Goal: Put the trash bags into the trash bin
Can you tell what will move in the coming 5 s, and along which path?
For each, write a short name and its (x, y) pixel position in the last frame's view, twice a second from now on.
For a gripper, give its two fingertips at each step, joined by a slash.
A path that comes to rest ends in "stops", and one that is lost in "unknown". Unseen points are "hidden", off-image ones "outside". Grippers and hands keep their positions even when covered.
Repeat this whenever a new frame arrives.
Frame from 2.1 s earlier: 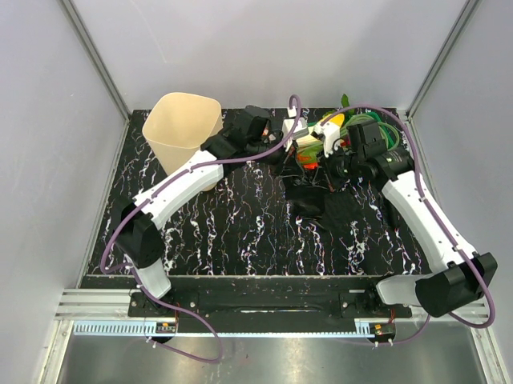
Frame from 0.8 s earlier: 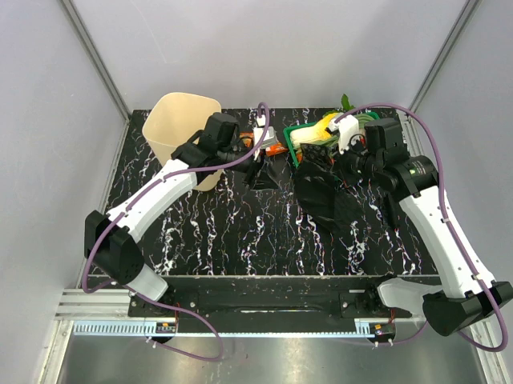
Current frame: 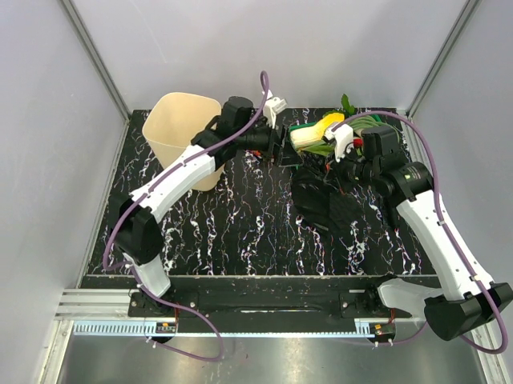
left gripper: (282, 166)/(302, 164) (287, 167)/(305, 165) (292, 167)/(309, 165) (291, 175)/(301, 173) (287, 182)/(294, 180) (290, 180)/(295, 177) (293, 179)/(297, 175) (294, 177)/(297, 172) (291, 176)/(294, 171) stops
right gripper: (326, 175)/(329, 179) (325, 176)/(328, 180) (323, 176)/(327, 180) (323, 168)/(326, 173) (319, 161)/(323, 170) (317, 161)/(321, 170) (315, 162)/(319, 170) (312, 165)/(319, 173) (308, 171)/(322, 181) (303, 178)/(325, 188) (299, 187)/(326, 195)

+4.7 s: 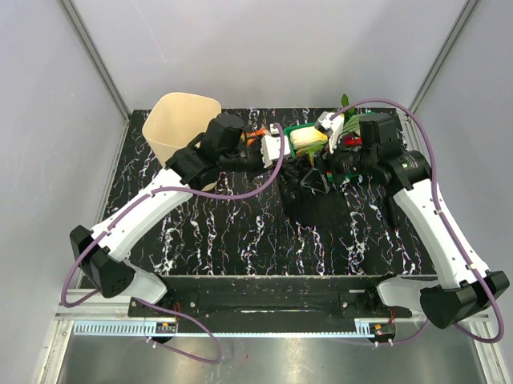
unrolled black trash bag: (314, 196) (313, 195) (312, 198) (307, 195) (296, 186) (301, 194) (301, 194) (301, 194) (301, 193) (306, 190) (309, 187)
left gripper: (287, 174)/(289, 170) (288, 174)/(290, 170) (284, 171)/(286, 168) (274, 168)/(276, 165) (263, 153)/(265, 149) (265, 164)/(266, 161) (265, 167)/(267, 163) (266, 167)/(267, 164) (268, 169)/(269, 165) (281, 179)/(281, 161) (296, 186)/(294, 159)
right gripper: (301, 183)/(326, 192) (298, 191)/(325, 198) (305, 196)/(330, 203) (311, 200)/(334, 209) (309, 211)/(332, 218) (307, 189)/(333, 199) (300, 187)/(325, 196) (297, 185)/(322, 193) (297, 176)/(317, 185) (297, 159)/(307, 165) (298, 147)/(303, 152)

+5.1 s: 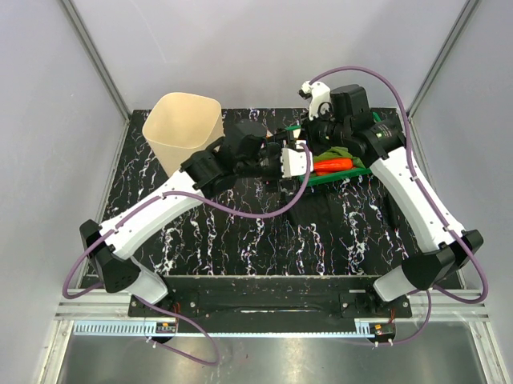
unrolled black trash bag: (309, 186) (309, 185) (309, 184) (309, 184) (309, 183) (309, 182) (309, 180) (307, 171) (299, 169) (304, 174) (313, 184)
left gripper: (298, 187)/(297, 158) (301, 183)/(300, 158) (304, 179)/(304, 157) (306, 175)/(306, 157) (308, 168)/(308, 161) (311, 167)/(311, 162) (308, 168)/(308, 164) (286, 176)/(286, 172) (264, 173)/(265, 169) (248, 172)/(249, 167) (256, 175)/(262, 161)
right gripper: (298, 146)/(303, 150) (300, 144)/(304, 148) (302, 142)/(306, 146) (302, 141)/(306, 145) (304, 141)/(308, 145) (307, 140)/(311, 144) (310, 139)/(314, 143) (321, 140)/(324, 144) (332, 140)/(336, 144) (346, 138)/(349, 142) (343, 143)/(346, 147)

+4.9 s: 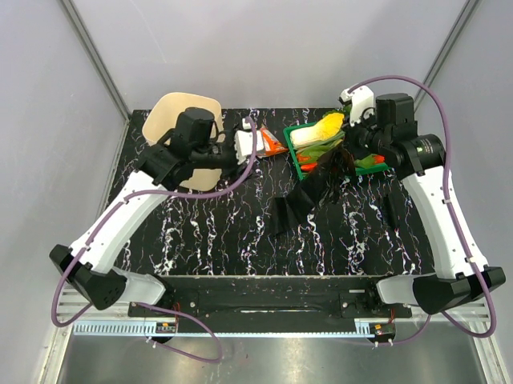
unrolled black trash bag: (313, 184) (313, 181) (313, 181) (312, 181) (307, 180) (295, 175) (297, 176) (306, 173) (316, 168) (318, 165) (318, 161)
left gripper: (250, 173)/(254, 158) (296, 187)/(315, 173) (310, 176)/(326, 163) (311, 168)/(320, 162) (302, 157)/(307, 154) (292, 148)/(297, 145) (289, 153)/(297, 145) (283, 168)/(300, 151) (288, 178)/(307, 166) (294, 173)/(310, 163) (294, 158)/(304, 152)
right gripper: (343, 144)/(346, 148) (341, 136)/(344, 140) (337, 134)/(340, 138) (336, 137)/(340, 141) (334, 144)/(340, 150) (321, 155)/(338, 164) (322, 155)/(336, 164) (331, 150)/(337, 155) (337, 143)/(340, 147) (338, 142)/(341, 146) (342, 143)/(345, 147)

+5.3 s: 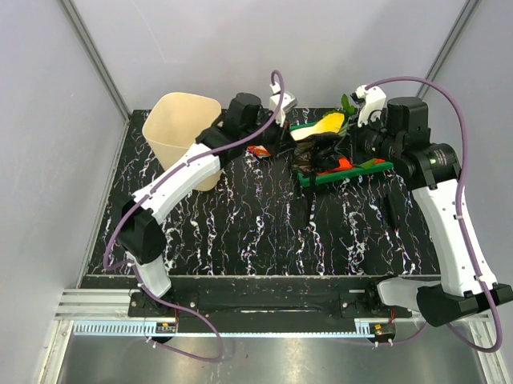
unrolled black trash bag: (316, 158) (307, 150) (304, 150) (312, 165) (317, 173) (322, 171) (327, 166) (329, 166) stops
left gripper: (292, 147)/(296, 144) (275, 128)/(278, 125) (267, 120)/(270, 117) (253, 125)/(272, 114) (279, 177)/(300, 167) (306, 193)/(321, 181) (325, 192)/(335, 176) (325, 182)/(337, 165) (325, 192)/(337, 173) (333, 189)/(338, 175) (338, 180)/(338, 173)
right gripper: (345, 145)/(349, 149) (346, 147)/(349, 151) (345, 148)/(349, 152) (347, 145)/(350, 149) (343, 139)/(347, 143) (344, 132)/(347, 136) (346, 127)/(349, 131) (349, 128)/(353, 132) stops

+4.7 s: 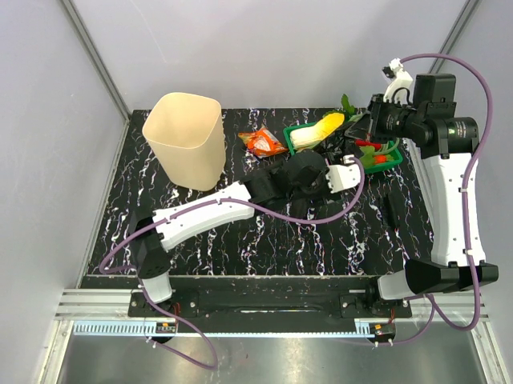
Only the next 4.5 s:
unrolled black trash bag: (331, 165) (331, 163) (328, 157) (326, 152) (324, 156) (329, 160) (338, 164) stops
left gripper: (337, 186)/(338, 174) (337, 178)/(338, 171) (321, 166)/(321, 162) (291, 154)/(291, 150) (276, 156)/(276, 152) (277, 175)/(284, 166) (283, 195)/(300, 180) (333, 186)/(349, 169) (356, 169)/(368, 152) (359, 152)/(365, 143)
right gripper: (345, 132)/(349, 136) (349, 132)/(353, 136) (360, 131)/(363, 135) (373, 133)/(375, 137) (381, 137)/(383, 141) (381, 133)/(384, 137) (378, 126)/(381, 131) (374, 124)/(377, 129) (374, 124)/(377, 129) (371, 129)/(375, 133)

